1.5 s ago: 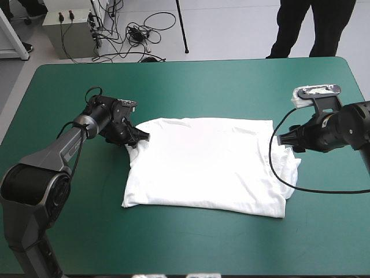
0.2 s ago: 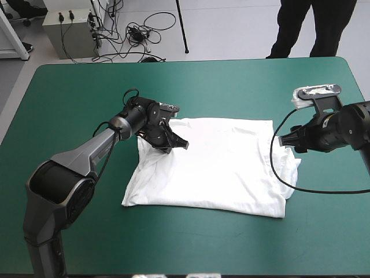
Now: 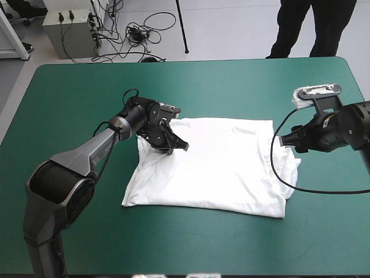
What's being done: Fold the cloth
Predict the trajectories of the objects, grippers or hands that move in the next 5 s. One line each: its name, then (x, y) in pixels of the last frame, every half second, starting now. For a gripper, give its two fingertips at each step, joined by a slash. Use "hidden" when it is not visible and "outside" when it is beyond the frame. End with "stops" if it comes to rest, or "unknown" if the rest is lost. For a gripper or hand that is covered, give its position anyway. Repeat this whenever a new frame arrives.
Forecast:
left gripper: (172, 149)/(169, 154) (173, 135)/(167, 149) (174, 122)/(165, 143) (170, 122)/(162, 142) (167, 121)/(158, 142) (164, 121)/(155, 141) (156, 120)/(148, 140) (143, 136)/(136, 157) (140, 178)/(135, 197) (147, 184)/(143, 201) (147, 194)/(144, 202)
right gripper: (295, 129)/(300, 151) (291, 141)/(294, 160) (287, 152)/(288, 169) (271, 156)/(273, 168) (256, 160)/(257, 168) (241, 163)/(242, 167) (256, 130)/(262, 145) (283, 132)/(289, 151) (305, 156)/(309, 179) (298, 181)/(302, 203) (291, 194)/(295, 216)

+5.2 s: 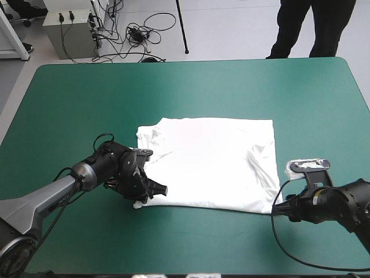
white cloth: (207, 164) (207, 164) (206, 164) (204, 164) (200, 163) (200, 151) (200, 146) (199, 142) stops
left gripper: (146, 199)/(144, 202) (144, 199)/(142, 202) (143, 198)/(141, 201) (137, 195)/(136, 198) (133, 181)/(131, 185) (138, 157)/(137, 160) (142, 139)/(141, 142) (146, 121)/(145, 124) (147, 120)/(147, 133) (137, 119)/(137, 134) (143, 129)/(140, 148)
right gripper: (289, 199)/(293, 220) (282, 202)/(285, 216) (275, 205)/(276, 212) (270, 199)/(271, 203) (271, 183)/(272, 186) (272, 157)/(273, 160) (267, 141)/(268, 144) (260, 125)/(262, 129) (256, 123)/(258, 138) (265, 118)/(269, 134) (287, 115)/(290, 134)

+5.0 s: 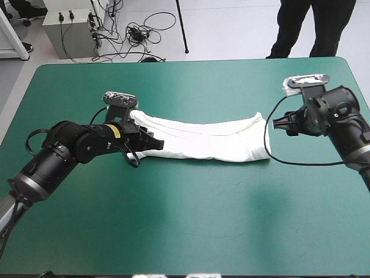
white cloth: (199, 140) (199, 140) (199, 140) (199, 140) (199, 139) (198, 137) (197, 134) (194, 132) (189, 131) (175, 133) (167, 136)
left gripper: (143, 129)/(140, 148) (173, 138)/(171, 149) (202, 146)/(200, 149) (203, 146)/(200, 149) (203, 147)/(201, 149) (203, 147)/(201, 149) (203, 147)/(201, 149) (203, 147)/(201, 149) (180, 134)/(178, 137) (142, 117)/(139, 122) (124, 110)/(121, 116)
right gripper: (288, 115)/(291, 134) (287, 114)/(288, 130) (286, 114)/(285, 126) (273, 120)/(270, 134) (260, 127)/(256, 141) (258, 128)/(255, 136) (254, 125)/(252, 128) (245, 116)/(244, 120) (233, 110)/(233, 113) (191, 116)/(191, 120) (167, 119)/(165, 125)

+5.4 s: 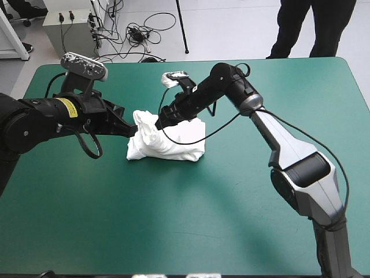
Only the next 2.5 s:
white cloth: (166, 137) (167, 137) (167, 137) (167, 137) (207, 142) (299, 158)
right gripper: (160, 117)/(157, 127) (198, 121)/(196, 133) (214, 125)/(211, 137) (193, 127)/(189, 139) (234, 141)/(235, 144) (334, 167)/(335, 171)

